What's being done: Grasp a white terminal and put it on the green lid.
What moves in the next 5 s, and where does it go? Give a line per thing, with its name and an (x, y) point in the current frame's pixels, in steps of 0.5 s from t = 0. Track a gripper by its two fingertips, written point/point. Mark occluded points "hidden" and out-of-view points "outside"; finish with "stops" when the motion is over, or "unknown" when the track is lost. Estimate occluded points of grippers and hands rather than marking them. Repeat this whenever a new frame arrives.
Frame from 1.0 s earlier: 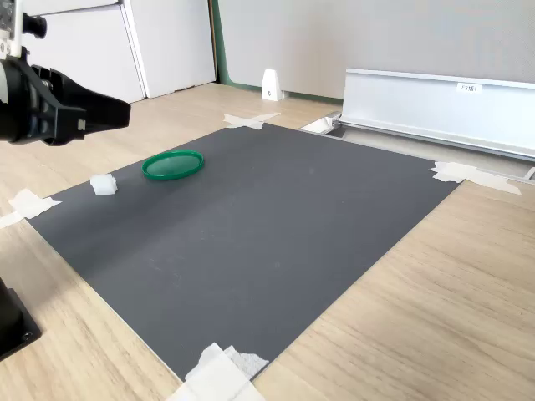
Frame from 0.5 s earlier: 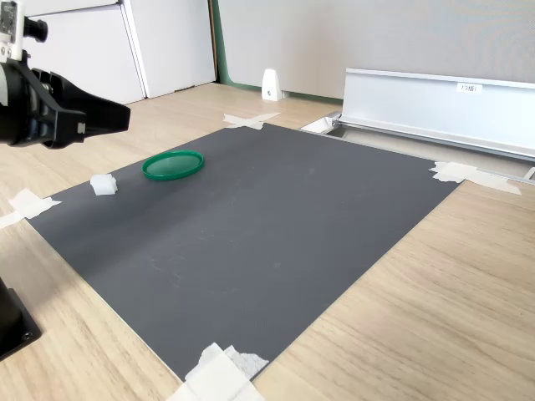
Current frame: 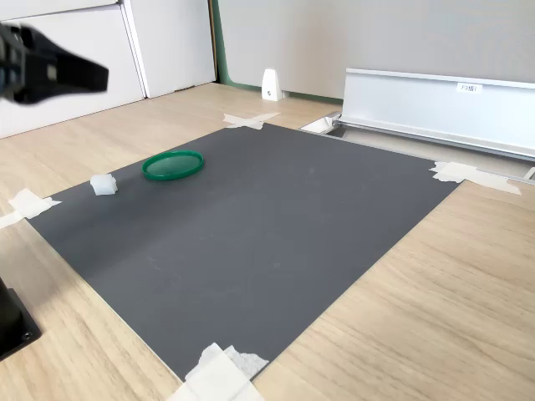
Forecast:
black robot gripper: (107, 80)/(107, 79) (97, 4)/(103, 2) (74, 45)/(93, 41) (43, 82)/(105, 73) (47, 91)/(108, 84) (56, 137)/(116, 131) (47, 150)/(107, 144) (67, 176)/(124, 170) (73, 193)/(129, 186) (80, 189)/(130, 182) (84, 189)/(122, 184)

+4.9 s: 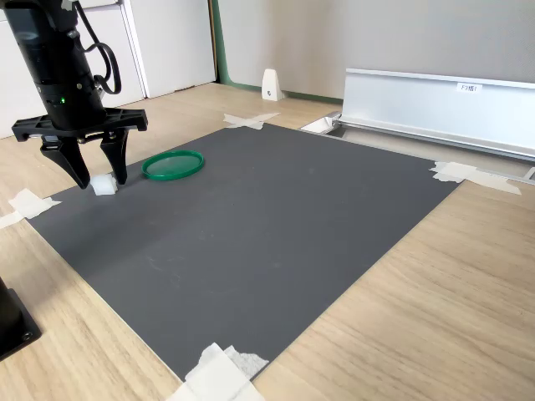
white terminal: (104, 185) (103, 185) (132, 153) (162, 122) (172, 141) (172, 155) stops
black robot gripper: (84, 187)/(122, 183) (87, 195)/(120, 190) (119, 164)/(148, 159) (151, 133)/(177, 127) (161, 151)/(186, 146) (159, 156)/(185, 150) (148, 111)/(183, 100) outside (128, 2)/(133, 0) (126, 34)/(128, 32) (124, 66)/(124, 63)

